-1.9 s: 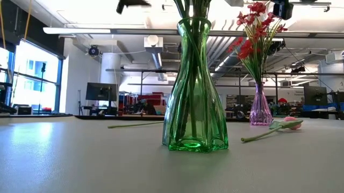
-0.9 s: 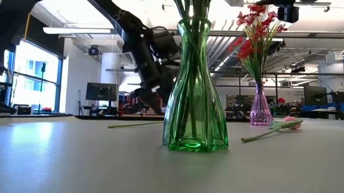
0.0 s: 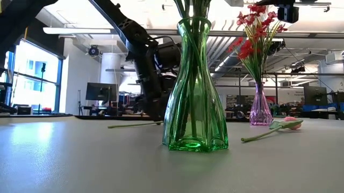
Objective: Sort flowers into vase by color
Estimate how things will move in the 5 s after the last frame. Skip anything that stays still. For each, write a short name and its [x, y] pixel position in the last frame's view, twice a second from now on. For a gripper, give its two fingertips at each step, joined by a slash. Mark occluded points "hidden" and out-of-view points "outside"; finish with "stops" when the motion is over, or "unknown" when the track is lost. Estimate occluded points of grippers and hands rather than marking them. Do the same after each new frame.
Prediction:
pink tulip with green stem: [157, 123] [169, 81] [182, 39] hidden hidden hidden hidden [227, 3] [246, 4] [275, 9] [282, 17]
robot's left gripper: [158, 126]/[165, 126] [162, 113]/[162, 113] [178, 40]/[178, 40] outside outside outside outside outside outside outside [152, 5]/outside
robot's right gripper: outside/[257, 5] outside/[256, 6] outside/[254, 2] outside outside outside outside outside outside outside outside

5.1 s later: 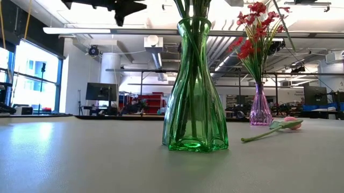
pink tulip with green stem: [282, 18] [281, 16] [277, 21] [276, 23] [277, 17] [282, 15] [296, 17] [297, 21] [287, 27] [279, 30] [273, 32]
robot's right gripper: outside outside [265, 5]/[265, 5] [271, 27]/[271, 27] outside outside outside [303, 6]/[303, 6] [287, 21]/[287, 21] [281, 25]/[281, 25] [269, 31]/[269, 31]

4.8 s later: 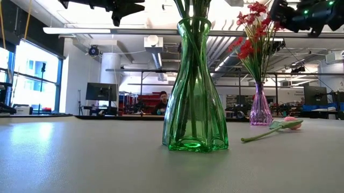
pink tulip with green stem: [276, 26] [268, 42] [264, 54] [261, 61] [262, 58] [263, 58] [265, 58] stops
robot's right gripper: [275, 23]/[275, 23] [264, 38]/[264, 38] [262, 55]/[262, 55] [259, 54]/[261, 54] [256, 51]/[261, 53] [267, 49]/[272, 50] [276, 49]/[283, 53] [275, 60]/[283, 67] [267, 70]/[277, 78] [274, 104]/[286, 109] [270, 130]/[283, 134]

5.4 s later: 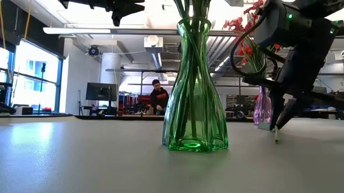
pink tulip with green stem: [274, 128] [281, 81] [285, 52] [288, 38] [288, 29] [287, 19] [284, 12] [275, 9] [277, 17] [280, 24] [281, 24]
robot's right gripper: [271, 129]/[272, 129] [278, 92]/[279, 92] [282, 49]/[282, 49] [288, 36]/[288, 36] [287, 30]/[287, 30] [287, 4]/[287, 4] outside outside [276, 4]/[276, 4] [276, 24]/[276, 24] [278, 20]/[278, 20]

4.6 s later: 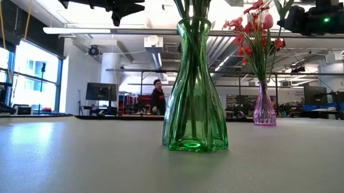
pink tulip with green stem: [281, 26] [280, 26] [277, 40] [273, 52] [272, 57] [269, 58] stops
robot's left gripper: [145, 8]/[145, 1] [145, 8]/[145, 1] [145, 8]/[145, 1] [145, 8]/[145, 1] [145, 8]/[145, 1] [145, 8]/[145, 1] [145, 8]/[145, 1] [145, 8]/[145, 1] [145, 7]/[145, 0] outside [153, 2]/outside
robot's right gripper: [278, 23]/[278, 23] [277, 21]/[277, 21] [276, 38]/[276, 38] [270, 59]/[270, 59] [272, 54]/[274, 54] [270, 39]/[274, 40] [282, 0]/[284, 4] outside outside outside [243, 0]/[241, 10]

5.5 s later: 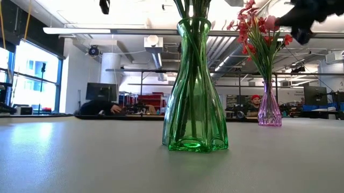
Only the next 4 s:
robot's left gripper: outside [125, 8]/[125, 8] [116, 32]/[116, 32] [111, 47]/[111, 47] [109, 48]/[109, 48] [109, 49]/[109, 49] [108, 50]/[108, 50] [108, 47]/[108, 47] [98, 50]/[98, 50]
robot's right gripper: [275, 22]/[274, 24] outside [279, 10]/[279, 10] [270, 28]/[270, 28] [269, 33]/[269, 33] [270, 31]/[270, 31] [269, 32]/[269, 32] [269, 38]/[269, 38] [270, 42]/[270, 42]

